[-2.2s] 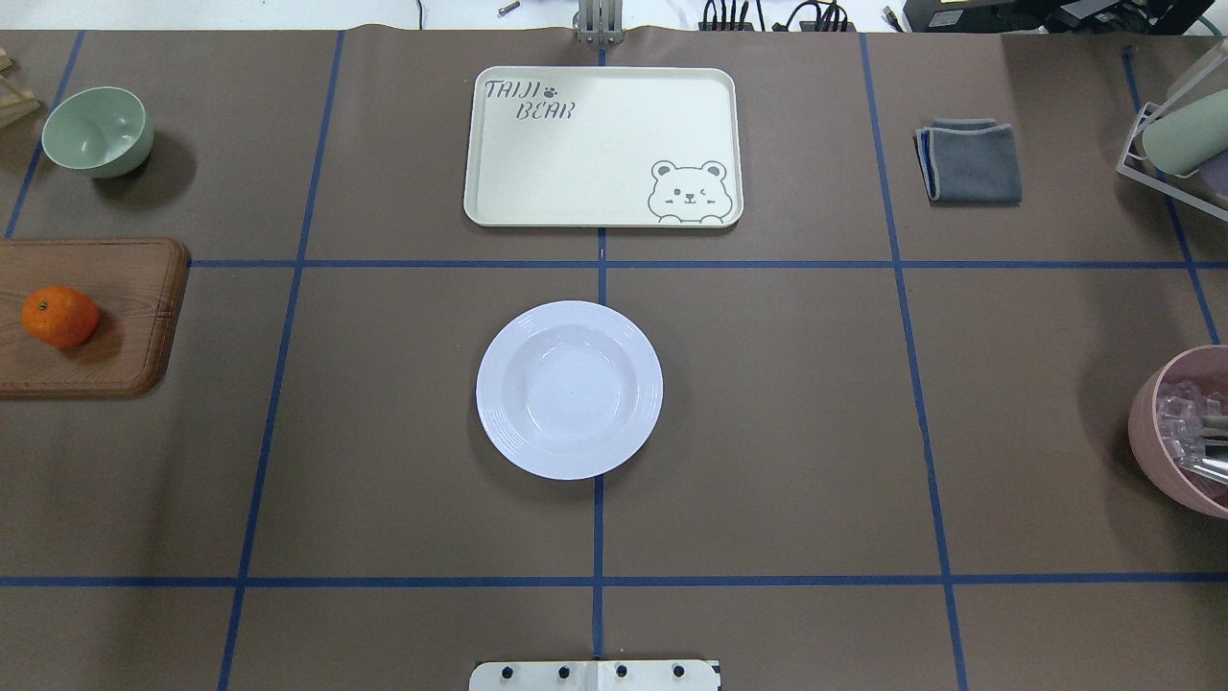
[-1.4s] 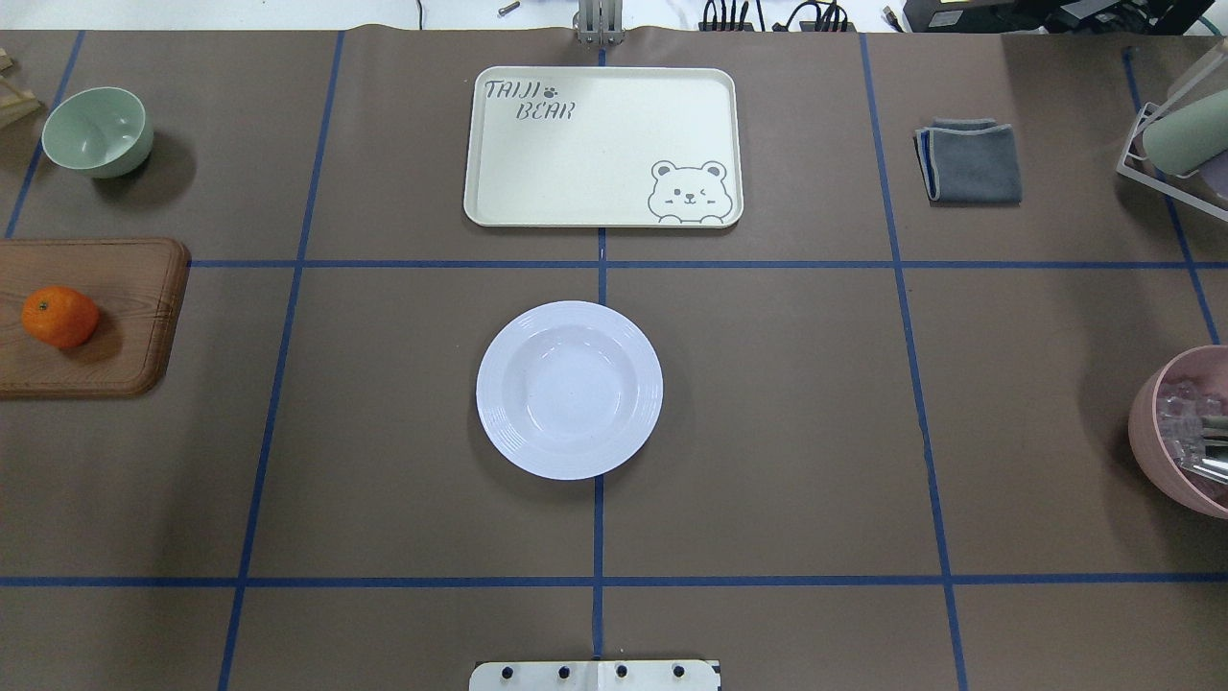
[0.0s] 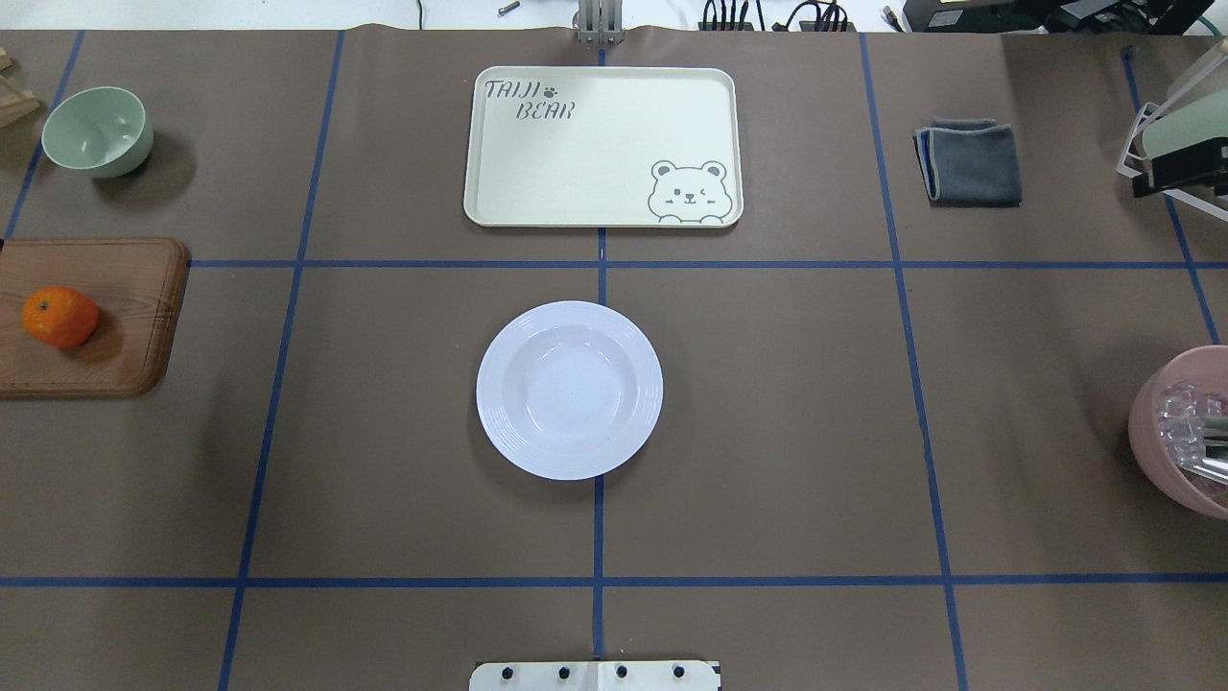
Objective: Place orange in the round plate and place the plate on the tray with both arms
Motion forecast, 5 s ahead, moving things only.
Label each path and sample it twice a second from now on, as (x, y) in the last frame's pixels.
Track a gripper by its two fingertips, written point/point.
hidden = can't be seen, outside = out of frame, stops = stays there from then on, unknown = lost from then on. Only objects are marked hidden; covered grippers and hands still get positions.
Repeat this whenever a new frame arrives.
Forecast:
orange: (59, 317) (59, 317) (59, 317) (69, 319) (85, 314) (157, 276) (315, 241) (504, 290) (574, 368) (595, 403) (596, 404)
robot's left gripper: outside outside/(48, 300) (19, 298)/(82, 311) (42, 307)/(104, 322) (74, 312)/(121, 325) (129, 266)/(176, 279) (307, 239)/(356, 240) (486, 290)/(540, 286) (561, 377)/(616, 374) (572, 402)/(627, 401) (564, 395)/(636, 393)
robot's right gripper: (1137, 189)/(1212, 187) (1104, 206)/(1181, 205) (1106, 211)/(1183, 211) (1107, 213)/(1184, 212) (1108, 214)/(1185, 213) (1108, 214)/(1185, 213) (1106, 213)/(1183, 213) (1101, 214)/(1177, 214) stops

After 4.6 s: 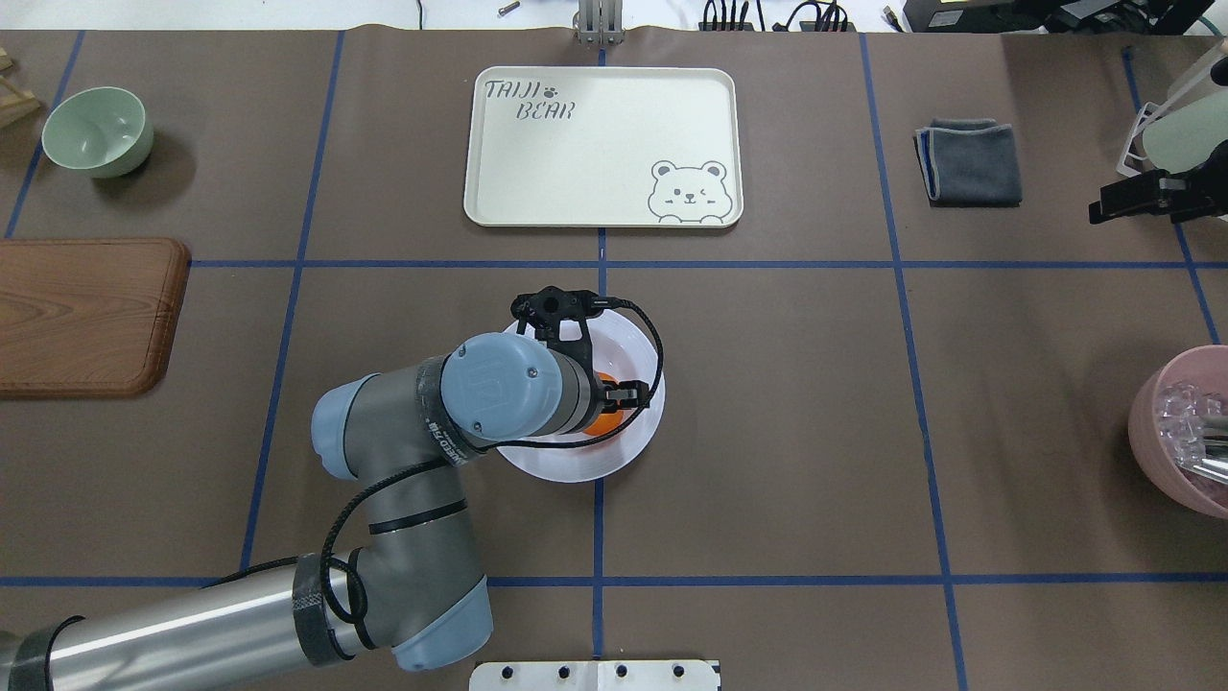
robot's left gripper: (570, 401)/(629, 400) (561, 386)/(634, 383) (420, 274)/(498, 280) (162, 132)/(242, 157) outside outside outside outside stops
robot's right gripper: (1095, 214)/(1171, 213) (1090, 212)/(1166, 210) (1008, 209)/(1071, 195) (890, 259)/(949, 256) (753, 316)/(814, 334) (662, 395)/(722, 426) (624, 442)/(678, 472) (628, 441)/(661, 459) (632, 427)/(658, 442) (628, 424)/(653, 439) (620, 415)/(644, 430)

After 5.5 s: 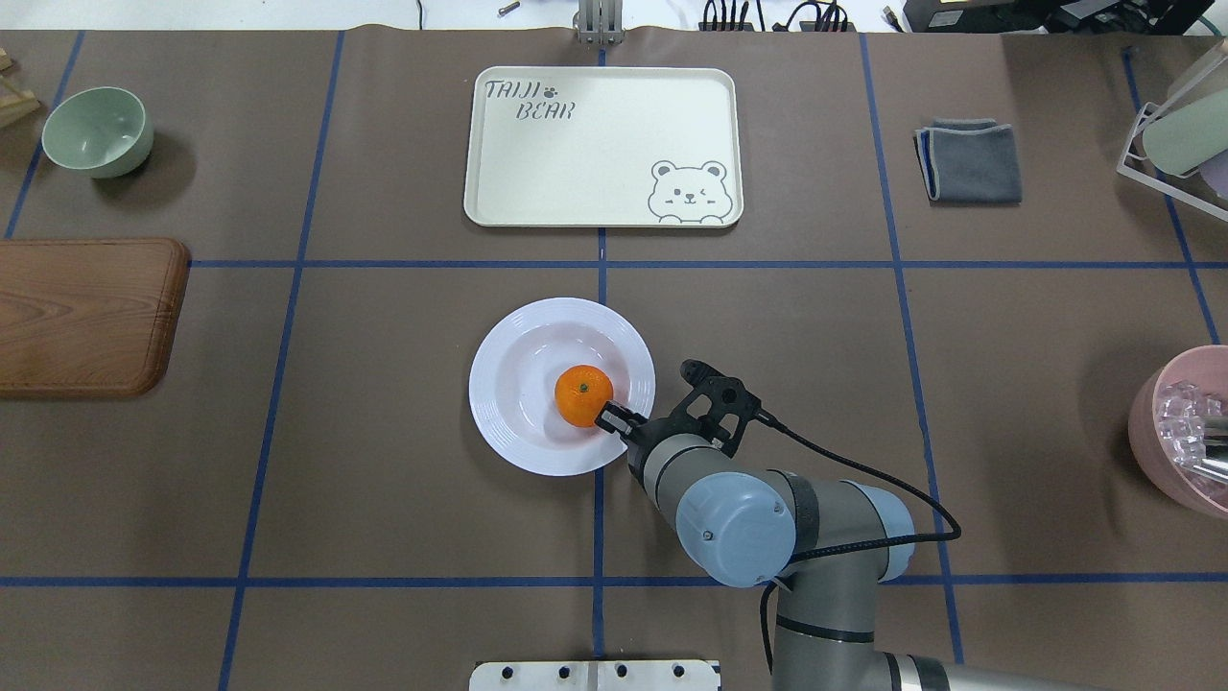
orange: (583, 395) (577, 394) (576, 395) (566, 388) (557, 380) (548, 350) (547, 326) (552, 304) (576, 249) (578, 164) (569, 111)
white round plate: (562, 386) (556, 384) (553, 386) (545, 382) (538, 378) (553, 355) (567, 333) (571, 310) (595, 253) (596, 171) (585, 119)
robot's right gripper: (618, 413)/(641, 427) (606, 411)/(630, 426) (608, 412)/(630, 426) (592, 409)/(611, 420) (596, 391)/(608, 399) (612, 352)/(617, 356) (621, 322)/(623, 325) (624, 300)/(627, 303) (652, 239)/(654, 243) (645, 148)/(648, 151) (621, 89)/(623, 93)

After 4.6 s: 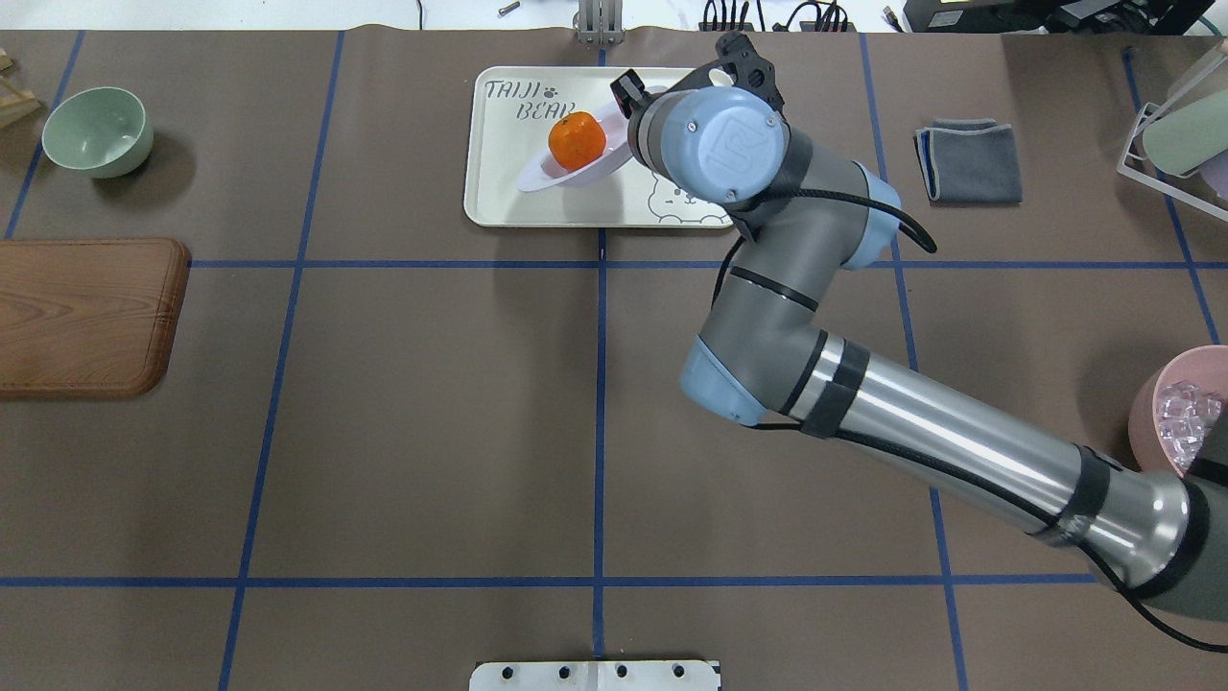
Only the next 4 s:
orange: (578, 140) (568, 105) stops
white round plate: (595, 148) (583, 113) (578, 108) (582, 114) stops
robot's right gripper: (637, 123)/(640, 127) (623, 89)/(625, 93) (626, 88)/(638, 102) (635, 82)/(693, 121) (793, 79)/(863, 94) (1063, 101)/(1138, 92) outside outside outside

